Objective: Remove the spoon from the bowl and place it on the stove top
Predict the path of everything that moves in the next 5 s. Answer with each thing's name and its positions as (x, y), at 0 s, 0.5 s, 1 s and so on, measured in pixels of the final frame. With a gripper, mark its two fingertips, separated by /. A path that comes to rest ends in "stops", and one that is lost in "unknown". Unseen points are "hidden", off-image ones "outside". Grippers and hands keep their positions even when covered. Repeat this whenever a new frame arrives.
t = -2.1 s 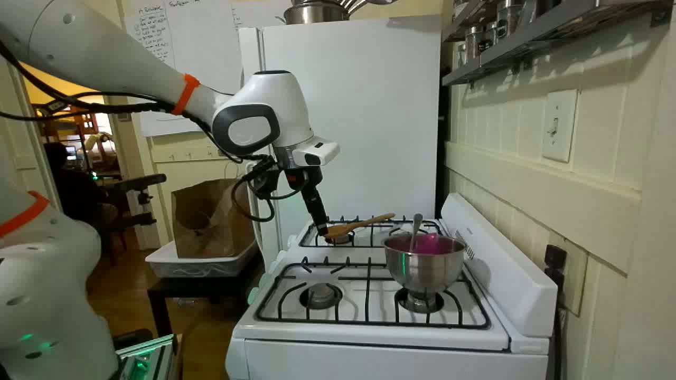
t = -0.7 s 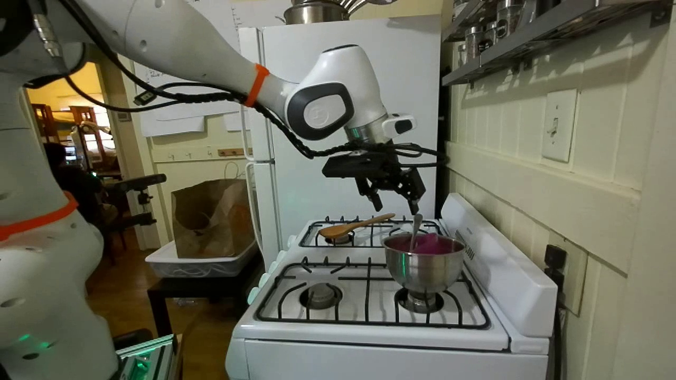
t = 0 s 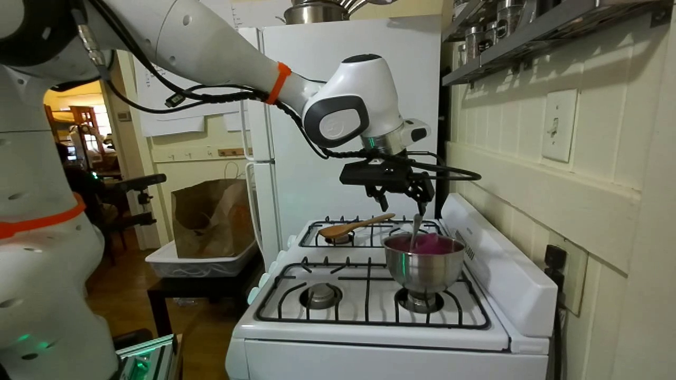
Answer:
metal spoon: (412, 243) (412, 243) (412, 243) (412, 243) (411, 243) (409, 244) (409, 244) (404, 234) (392, 221) (380, 207) (368, 194)
gripper: (422, 214)/(387, 211) (422, 215)/(388, 213) (427, 221)/(393, 220) (422, 228)/(401, 227) (422, 231)/(403, 230) (418, 232)/(413, 232) (416, 230)/(414, 230) (414, 217)/(412, 217) (408, 207)/(407, 207) (385, 186)/(384, 186) (374, 186)/(372, 187)

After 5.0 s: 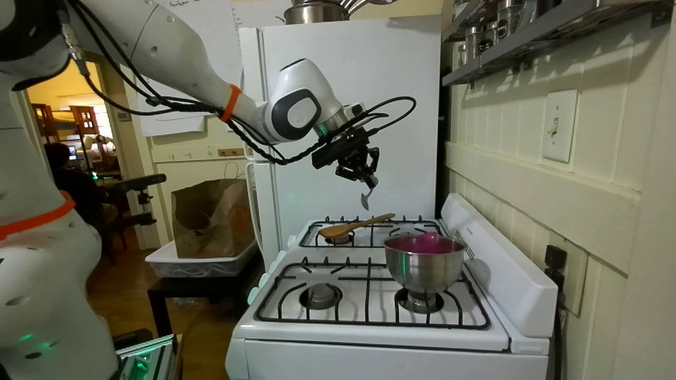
metal spoon: (368, 194) (358, 202) (348, 210) (343, 221) (339, 232) (338, 241) (338, 253) (340, 259) (342, 261) (345, 261) (348, 262)
gripper: (374, 186)/(372, 187) (372, 189)/(370, 190) (353, 202)/(352, 203) (349, 215)/(348, 215) (347, 224)/(346, 225) (348, 230)/(347, 230) (350, 242)/(349, 243) (351, 248)/(350, 248) (354, 249)/(353, 249) (358, 249)/(356, 250) (364, 244)/(351, 250)

